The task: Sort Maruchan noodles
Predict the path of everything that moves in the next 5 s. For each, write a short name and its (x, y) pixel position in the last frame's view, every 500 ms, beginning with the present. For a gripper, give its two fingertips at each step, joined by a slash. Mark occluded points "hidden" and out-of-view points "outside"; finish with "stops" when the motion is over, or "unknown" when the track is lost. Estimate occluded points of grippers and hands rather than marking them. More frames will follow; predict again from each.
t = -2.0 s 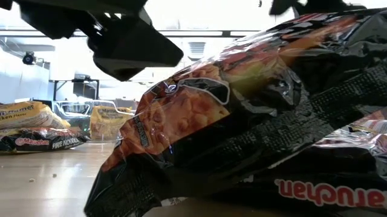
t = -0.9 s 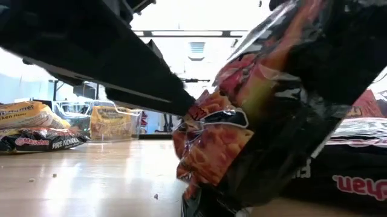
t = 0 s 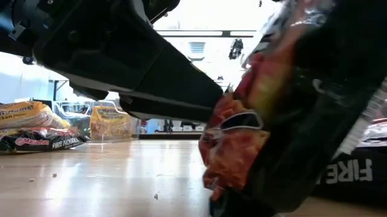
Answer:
black Fire Noodle packet: (305, 93) (311, 99) (323, 105) (323, 107) (316, 110) (297, 100) (290, 90) (288, 90) (281, 93) (275, 97) (271, 98)
robot's left gripper: (222, 114)/(217, 96) (226, 112)/(222, 93) (236, 100)/(235, 76) (237, 100)/(236, 77) (238, 100)/(237, 77) (236, 101)/(235, 79) (237, 96)/(237, 84) (236, 95)/(236, 88) (240, 101)/(241, 97) (243, 103)/(244, 98) (242, 107)/(242, 103)
robot's right gripper: (285, 30)/(304, 75) outside/(339, 17) (353, 28)/(385, 72) (324, 45)/(353, 83) (318, 85)/(351, 127) (286, 69)/(317, 117) outside/(350, 23) outside outside/(302, 3) (318, 13)/(283, 36) (324, 22)/(280, 53)

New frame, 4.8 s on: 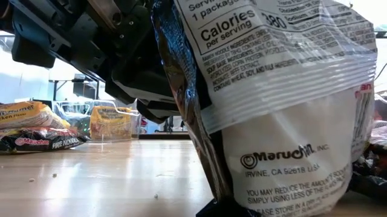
black Fire Noodle packet: (271, 98) (272, 98) (281, 90) (272, 105) (257, 85) (242, 65) (253, 56) (273, 52) (296, 85) (295, 103) (288, 115)
robot's left gripper: (242, 107)/(243, 103) (241, 107)/(242, 103) (240, 110)/(241, 106) (238, 114)/(239, 110) (219, 91)/(220, 88) (206, 101)/(206, 99) (221, 80)/(222, 78) (228, 65)/(230, 63) (226, 71)/(228, 69) (223, 84)/(224, 83) (206, 90)/(207, 88)
robot's right gripper: (314, 3)/(275, 36) (307, 45)/(269, 68) (320, 95)/(273, 108) (313, 102)/(298, 106) (280, 67)/(274, 69) (249, 55)/(248, 55) (260, 52)/(262, 52) (277, 52)/(280, 52) (300, 86)/(303, 86) (300, 101)/(303, 101) (287, 122)/(291, 122)

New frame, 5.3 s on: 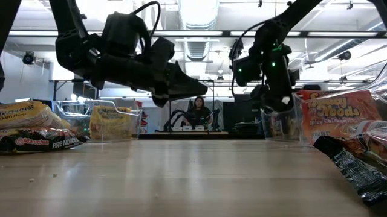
black Fire Noodle packet: (386, 166) (386, 166) (386, 166) (386, 166) (386, 166) (370, 163) (286, 150) (252, 144) (249, 143) (250, 137) (246, 117)
robot's left gripper: (205, 91)/(206, 89) (205, 91)/(206, 89) (205, 79)/(204, 76) (211, 15)/(208, 7) outside outside outside (179, 90)/(178, 85) (193, 106)/(194, 103) (189, 119)/(192, 114) (181, 108)/(184, 96)
robot's right gripper: (283, 118)/(292, 120) (258, 91)/(267, 90) (235, 62)/(243, 66) (323, 98)/(325, 100) outside outside (273, 151)/(274, 145) (217, 121)/(220, 118) (280, 118)/(278, 115) (288, 142)/(286, 140) (284, 164)/(283, 162)

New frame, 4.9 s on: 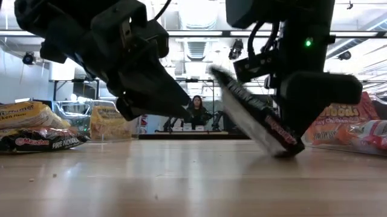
black Fire Noodle packet: (257, 115) (204, 125) (180, 127) (172, 130) (167, 131) (163, 132) (164, 131) (167, 127) (169, 123) (173, 120) (180, 109)
black Fire Noodle packet: (38, 140) (38, 140) (38, 140) (38, 140) (32, 140) (28, 140) stops
yellow chicken ramen packet: (23, 116) (23, 116) (23, 116) (23, 116) (18, 117) (14, 117) stops
robot's left gripper: (185, 113)/(188, 102) (171, 104)/(174, 85) (151, 111)/(155, 95) (142, 112)/(146, 95) (132, 116)/(138, 99) (128, 136)/(137, 122) (139, 130)/(148, 118) (160, 124)/(169, 113) (168, 115)/(173, 108) (170, 114)/(174, 109) (178, 96)/(177, 90)
robot's right gripper: (286, 160)/(285, 158) (246, 161)/(246, 160) (226, 164)/(227, 163) (215, 164)/(217, 164) (218, 167)/(220, 166) (203, 159)/(205, 159) (199, 156)/(202, 157) (196, 156)/(198, 156) (188, 155)/(189, 155) (201, 106)/(204, 111) (216, 46)/(216, 57)

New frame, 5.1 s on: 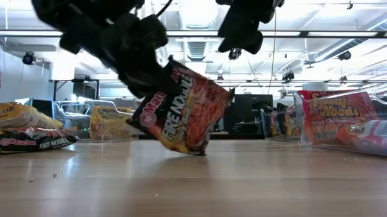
black Fire Noodle packet: (182, 107) (193, 89) (203, 81) (210, 72) (212, 70) (216, 71) (238, 75) (230, 33) (215, 6) (213, 0) (213, 0)
robot's left gripper: (181, 97)/(180, 92) (191, 79)/(189, 76) (199, 69)/(198, 66) (205, 63)/(205, 59) (207, 61)/(206, 57) (207, 59)/(206, 54) (187, 72)/(186, 67) (185, 65)/(186, 57) (184, 49)/(187, 41) (191, 29)/(193, 19) (199, 10)/outside
robot's right gripper: (218, 49)/(219, 60) (222, 62)/(219, 73) (206, 50)/(203, 61) (210, 55)/(208, 66) (214, 76)/(212, 83) (218, 81)/(217, 85) (237, 84)/(236, 86) (225, 44)/(225, 47) (212, 19)/(210, 21) (217, 6)/(215, 9) (216, 2)/(214, 6)

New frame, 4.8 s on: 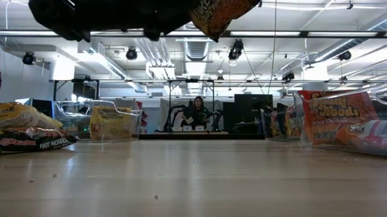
black Fire Noodle packet: (214, 0) (210, 0) (214, 5) (218, 10) (223, 48) (227, 63) (236, 63) (245, 63) (255, 63) (284, 66) (302, 77)
robot's left gripper: (196, 16)/(198, 4) (203, 8)/outside (204, 3)/outside (203, 22)/(203, 17) (208, 58)/(208, 54) (210, 71)/(211, 67) (211, 66)/(212, 62) (212, 64)/(213, 60) (211, 64)/(214, 56) (210, 66)/(214, 58) (210, 68)/(213, 60)
robot's right gripper: (218, 4)/(215, 9) outside outside outside outside/(234, 11) (227, 44)/(224, 52) (222, 59)/(219, 67) (223, 63)/(221, 66) (249, 69)/(246, 72) (270, 71)/(269, 73) (296, 80)/(295, 81)

